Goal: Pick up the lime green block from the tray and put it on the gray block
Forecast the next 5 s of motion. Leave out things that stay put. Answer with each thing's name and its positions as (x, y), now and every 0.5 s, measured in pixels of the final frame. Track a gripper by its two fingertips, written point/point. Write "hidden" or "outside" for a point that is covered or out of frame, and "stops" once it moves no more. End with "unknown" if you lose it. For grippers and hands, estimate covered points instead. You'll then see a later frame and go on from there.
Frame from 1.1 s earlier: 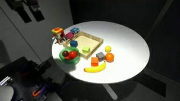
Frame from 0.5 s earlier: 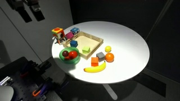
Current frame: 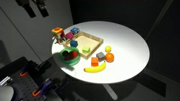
gripper: (46, 18)/(35, 18) (60, 16)/(49, 15) (73, 21)/(63, 18) (80, 24)/(70, 21) (80, 24)/(71, 21) (82, 29)/(73, 25) (87, 37)/(78, 34) (89, 44)/(80, 41) (90, 45)/(81, 42) (91, 47)/(82, 44) (91, 48)/(82, 46)

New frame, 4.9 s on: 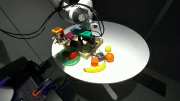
lime green block: (86, 50) (86, 50) (86, 49) (88, 46) (92, 44) (95, 46) (96, 50) (97, 51) stops
gripper: (91, 48)/(82, 46) (90, 49)/(82, 47) (89, 49)/(84, 48) (90, 44)/(85, 43) (95, 42)/(89, 40) (99, 45)/(93, 43) (100, 50)/(95, 47) (102, 52)/(94, 48) (102, 48)/(93, 44) (96, 43)/(86, 39) (84, 41)/(74, 36)

